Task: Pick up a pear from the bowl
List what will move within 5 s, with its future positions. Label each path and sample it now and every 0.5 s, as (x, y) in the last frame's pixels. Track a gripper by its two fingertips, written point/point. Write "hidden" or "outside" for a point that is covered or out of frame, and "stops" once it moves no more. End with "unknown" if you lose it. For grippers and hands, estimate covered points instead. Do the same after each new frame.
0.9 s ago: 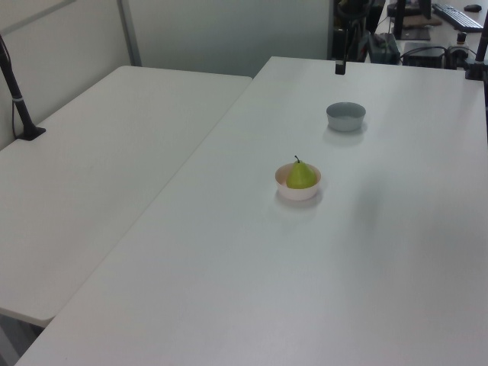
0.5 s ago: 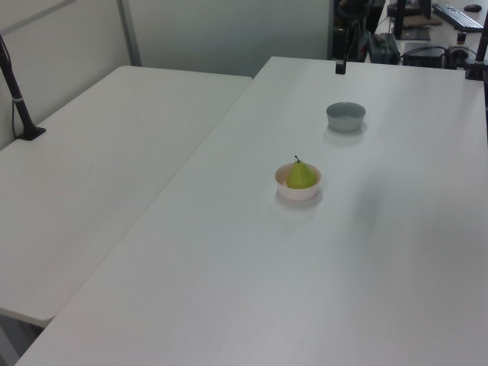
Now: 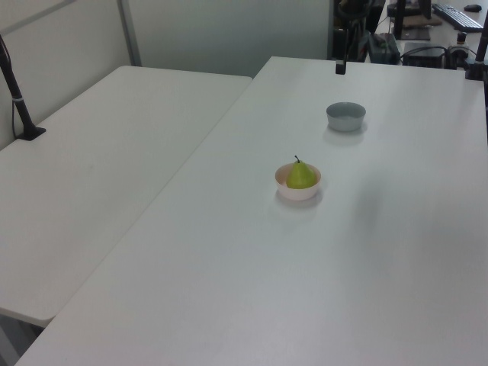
green pear: (301, 177) (301, 177) (301, 177) (301, 177) (301, 177) (301, 177) (301, 177) (301, 177) (299, 175) (297, 165) (304, 139)
gripper: (352, 60)/(341, 74) (349, 70)/(338, 85) (329, 105)/(319, 122) (309, 136)/(299, 155) (305, 155)/(296, 176) (305, 163)/(298, 183) (302, 167)/(295, 186) (302, 169)/(295, 187) (302, 169)/(295, 187) (299, 154)/(292, 171) (306, 129)/(298, 145)

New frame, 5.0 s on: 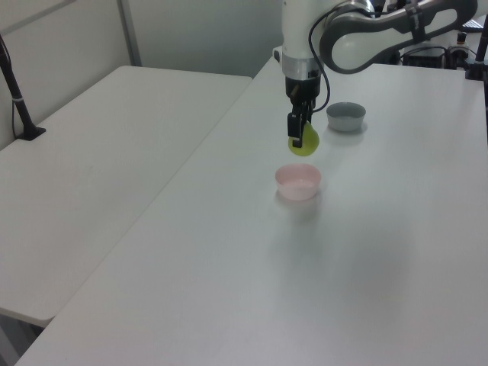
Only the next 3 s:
green pear: (303, 140) (315, 118) (314, 127) (312, 138) (312, 145) stops
gripper: (306, 129)/(298, 146) (318, 109)/(309, 123) (317, 121)/(308, 135) (313, 131)/(304, 145) (316, 138)/(307, 152) (316, 132)/(305, 150) (319, 102)/(307, 119)

